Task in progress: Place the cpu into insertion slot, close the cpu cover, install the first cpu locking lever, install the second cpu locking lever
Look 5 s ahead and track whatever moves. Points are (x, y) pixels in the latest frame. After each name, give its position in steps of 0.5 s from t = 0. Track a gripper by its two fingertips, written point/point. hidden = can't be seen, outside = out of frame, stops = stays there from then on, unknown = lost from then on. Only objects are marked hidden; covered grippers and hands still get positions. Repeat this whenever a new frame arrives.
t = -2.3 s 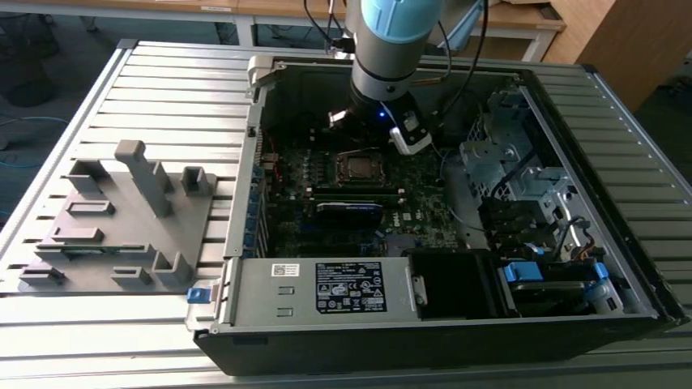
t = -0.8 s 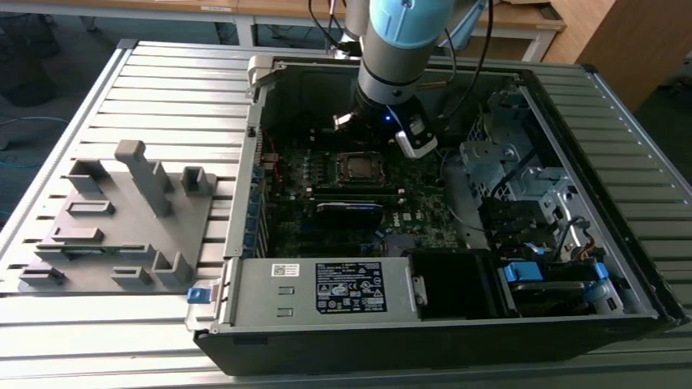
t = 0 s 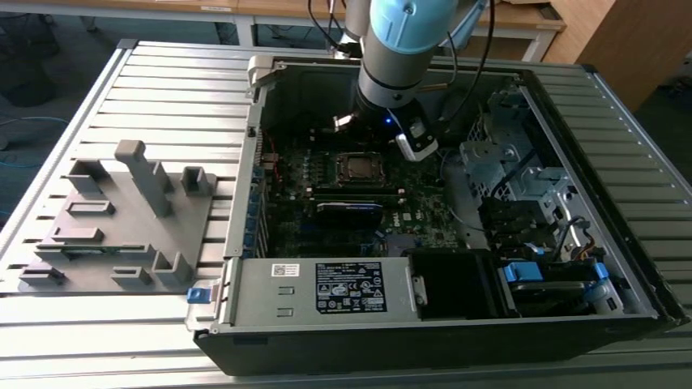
gripper: (369, 149)/(369, 149) (369, 149)/(369, 149) (369, 148)/(369, 148) (369, 147)/(369, 147) (369, 145)/(369, 145) (369, 145)/(369, 145) (369, 143)/(369, 143) (370, 139)/(370, 139) (371, 135)/(371, 135) stops

